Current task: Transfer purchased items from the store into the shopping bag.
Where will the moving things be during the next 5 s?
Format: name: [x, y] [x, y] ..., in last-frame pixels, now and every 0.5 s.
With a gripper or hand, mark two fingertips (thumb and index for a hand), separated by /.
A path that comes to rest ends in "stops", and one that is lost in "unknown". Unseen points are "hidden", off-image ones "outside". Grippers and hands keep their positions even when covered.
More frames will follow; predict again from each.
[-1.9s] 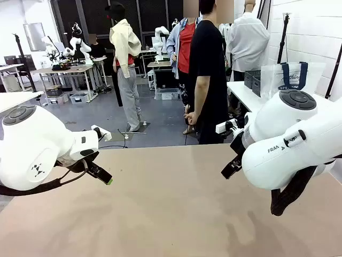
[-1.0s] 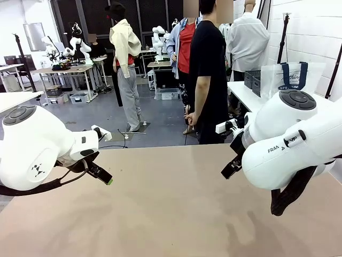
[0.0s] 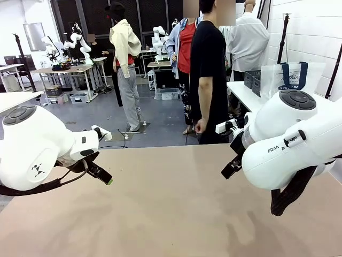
white shopping bag with navy handles: [292, 85] [292, 85] [291, 83] [289, 82] [288, 81] [253, 80] [217, 87] [191, 116] [171, 145] [166, 158] [167, 158]
hand on the left: [203, 131]/[198, 133] [243, 109]/[235, 115] [252, 103]/[246, 109] [260, 97]/[256, 103] [269, 92]/[267, 97] [232, 94]/[230, 100] [199, 97]/[196, 105] outside outside outside outside
hand on the right: outside [232, 87]/[234, 92] outside outside outside outside [241, 105]/[238, 113] [213, 134]/[213, 143] [193, 161]/[194, 172] [192, 168]/[191, 180] [203, 158]/[202, 171]
robot's left gripper: [110, 183]/[93, 172] [107, 172]/[92, 159] [105, 166]/[89, 152] [102, 159]/[86, 144] [102, 160]/[87, 145] [102, 160]/[87, 145] [102, 160]/[87, 145] [102, 160]/[87, 145] [102, 160]/[87, 145] [111, 177]/[97, 162] [108, 172]/[96, 158]
robot's right gripper: [243, 163]/[225, 175] [233, 167]/[215, 180] [237, 162]/[218, 173] stops

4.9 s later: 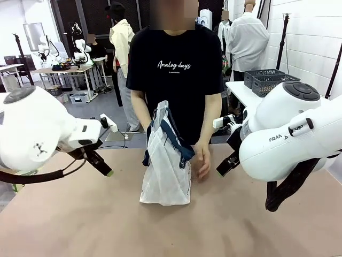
hand on the left: outside outside outside outside outside outside outside [232, 135]/[226, 140] [237, 134]/[231, 139] [250, 106]/[244, 112] [253, 99]/[249, 106]
hand on the right: [200, 160]/[198, 173] [216, 149]/[216, 159] [232, 138]/[235, 145] [234, 138]/[237, 144] [214, 132]/[216, 138] [230, 113]/[230, 119] [245, 93]/[244, 100] [257, 78]/[256, 85] [259, 78]/[256, 85] [258, 76]/[256, 83] [253, 77]/[253, 83]
robot's left gripper: [110, 174]/[98, 160] [105, 167]/[95, 153] [107, 134]/[92, 127] [126, 109]/[109, 108] [129, 110]/[112, 110] [146, 105]/[126, 114] [152, 110]/[133, 119] [158, 118]/[138, 127] [157, 119]/[137, 129] [156, 122]/[137, 131] [153, 127]/[144, 132]
robot's right gripper: [238, 161]/[220, 173] [236, 159]/[217, 170] [229, 129]/[206, 136] [211, 103]/[186, 105] [210, 106]/[185, 106] [199, 104]/[174, 98] [191, 106]/[167, 101] [187, 117]/[164, 112] [185, 119]/[162, 112] [184, 120]/[163, 114] [177, 122]/[168, 119]

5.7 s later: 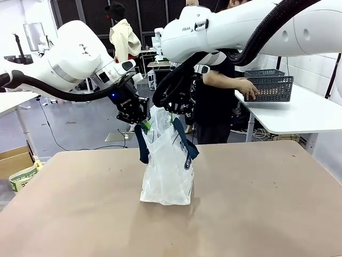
white shopping bag with navy handles: [167, 157] [162, 155] stops
dark gray plastic basket: [268, 89] [271, 99] [262, 111] [256, 127] [256, 144] [261, 155] [270, 166] [274, 172] stops
brown spiral notebook: hidden [267, 102] [256, 114] [250, 128] [250, 142] [253, 153] [261, 164] [264, 169] [264, 169] [264, 165] [258, 140]
yellow-handled screwdriver: hidden hidden hidden hidden hidden hidden [281, 177] [286, 184] stops
white marker: hidden hidden hidden hidden [267, 145] [273, 155] [281, 165] [285, 173] stops
small clear plastic item: hidden hidden hidden hidden [278, 146] [284, 158] [297, 170] [302, 176] stops
hand on the left: [258, 90]/[255, 99] [251, 98]/[249, 106] [236, 106]/[234, 115] [228, 110]/[227, 124] [227, 116]/[225, 135] [229, 125]/[227, 143] [230, 135]/[230, 153] [233, 140]/[233, 157] [229, 120]/[229, 130] [235, 111]/[234, 119] [243, 110]/[241, 121]
hand on the right: [246, 79]/[248, 85] [247, 84]/[248, 92] [243, 93]/[245, 100] [241, 103]/[241, 110] [244, 114]/[240, 122] [247, 122]/[243, 130] [250, 130]/[245, 139] [253, 133]/[247, 142] [260, 136]/[274, 148] [268, 158]/[287, 162] [262, 129]/[274, 130]
robot's left gripper: [149, 129]/[148, 130] [134, 134]/[133, 134] [113, 138]/[113, 138] [110, 139]/[110, 139] [125, 138]/[124, 138] stops
robot's right gripper: [173, 122]/[173, 122] [190, 120]/[190, 120] [206, 118]/[205, 118] [203, 117]/[202, 117] [195, 123]/[195, 123] [199, 123]/[198, 123] stops

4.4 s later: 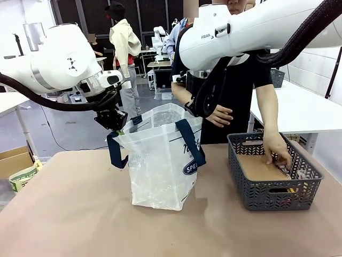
brown spiral notebook: [264, 169] [262, 148] [245, 108] [231, 102] [220, 98] [205, 91] [161, 73] [156, 91] [156, 114] [159, 131] [158, 156]
yellow-handled screwdriver: [286, 184] [286, 184] [286, 184] [284, 184] [282, 183] [276, 165] [264, 141] [247, 114] [215, 85] [171, 70] [173, 73]
yellow and black utility knife: hidden [273, 172] [273, 172] [274, 173] [275, 172] [275, 149] [271, 121] [255, 103] [235, 84] hidden hidden
white marker: [285, 173] [285, 173] [285, 173] hidden hidden hidden [269, 123] [254, 106] [237, 87] hidden hidden
hand on the left: [232, 111]/[232, 118] [245, 112]/[242, 124] [233, 102]/[237, 108] [222, 95]/[224, 101] [212, 90]/[213, 95] [200, 83]/[203, 90] [156, 69]/[159, 79] [148, 78]/[142, 86] [147, 102]/[136, 114] [146, 116]/[136, 128] [149, 120]/[139, 129]
hand on the right: [269, 163]/[289, 169] [264, 137]/[278, 135] [253, 99]/[258, 107] [260, 139]/[268, 144] [266, 169]/[277, 173] [266, 148]/[278, 152] [264, 124]/[274, 127] [246, 104]/[252, 112] [222, 81]/[220, 90] [183, 70]/[189, 76] [184, 71]/[189, 77]
robot's left gripper: [122, 138]/[122, 138] [122, 138]/[122, 138] [122, 138]/[122, 138] [123, 138]/[123, 138] [121, 138]/[121, 138] [118, 138]/[118, 138] stops

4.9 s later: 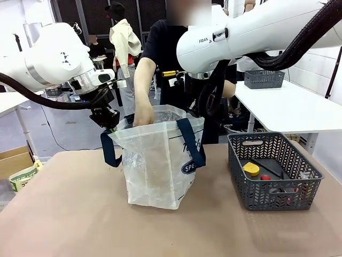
brown spiral notebook: [158, 153] [158, 169] stops
yellow-handled screwdriver: [174, 73] [168, 70] [156, 110] hidden hidden hidden hidden hidden hidden hidden hidden
thin black pen: [266, 168] [266, 168] [266, 168] [266, 168] [266, 168] [266, 168] [266, 168] hidden hidden [281, 170] [287, 147]
black hand tool: [282, 180] [282, 180] [282, 180] [282, 180] [282, 180] [282, 180] [282, 180] [282, 180] [282, 180] [283, 178] [290, 154]
pink-tipped marker: [285, 195] [285, 195] [285, 195] [285, 195] [285, 195] [285, 195] [285, 195] [285, 195] [285, 195] hidden [280, 187]
hand on the left: [150, 132]/[138, 141] [142, 70]/[139, 84] [149, 80]/[144, 92] [153, 84]/[149, 95] [158, 87]/[154, 99] [212, 107]/[207, 116] [252, 155]/[245, 157] [257, 180]/[250, 182] [262, 182]/[255, 189] [267, 181]/[262, 190] [271, 168]/[269, 183]
hand on the right: [185, 72]/[191, 78] [176, 66]/[182, 73] [152, 87]/[154, 97] [151, 90]/[156, 100] [150, 92]/[158, 103] [212, 127]/[224, 132] [259, 159]/[270, 163] [263, 171]/[278, 177] [266, 180]/[289, 187] [272, 176]/[293, 174] [277, 154]/[294, 150]

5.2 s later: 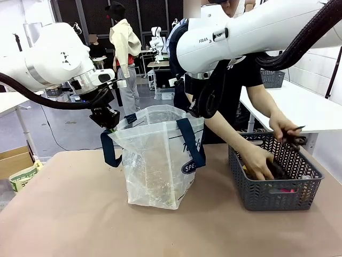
thin black pen: [291, 132] [294, 102] hidden hidden hidden hidden hidden hidden hidden hidden hidden
black hand tool: [294, 140] [292, 108] hidden hidden hidden hidden hidden hidden hidden hidden hidden
black stapler: [275, 170] [227, 105] [170, 81] [153, 84] [149, 104] hidden hidden hidden hidden hidden hidden
pink-tipped marker: [280, 187] [234, 114] [168, 89] [150, 98] hidden hidden hidden hidden hidden hidden hidden
yellow tape measure: [251, 168] [251, 168] [251, 168] [251, 168] [251, 168] [251, 168] [251, 168] [252, 169] [258, 154] [221, 109] [188, 99]
small clear plastic item: [306, 179] [306, 179] [306, 179] [306, 179] [306, 179] [306, 179] [306, 179] [306, 179] [306, 179] [284, 179] [267, 176]
hand on the left: [273, 159]/[273, 179] [225, 99]/[234, 119] [170, 75]/[175, 92] [155, 75]/[156, 96] [154, 96]/[142, 116] [165, 89]/[157, 102] [231, 98]/[231, 110] [260, 171]/[251, 169] [264, 151]/[255, 159] [225, 108]/[219, 116] [190, 95]/[188, 105]
hand on the right: [280, 141]/[296, 135] [254, 97]/[265, 95] [204, 88]/[209, 90] [167, 114]/[175, 120] [158, 121]/[165, 128] [195, 100]/[200, 107] [256, 139]/[269, 146] [265, 171]/[275, 177] [292, 173]/[305, 179] [281, 178]/[296, 179] [268, 179]/[287, 180]

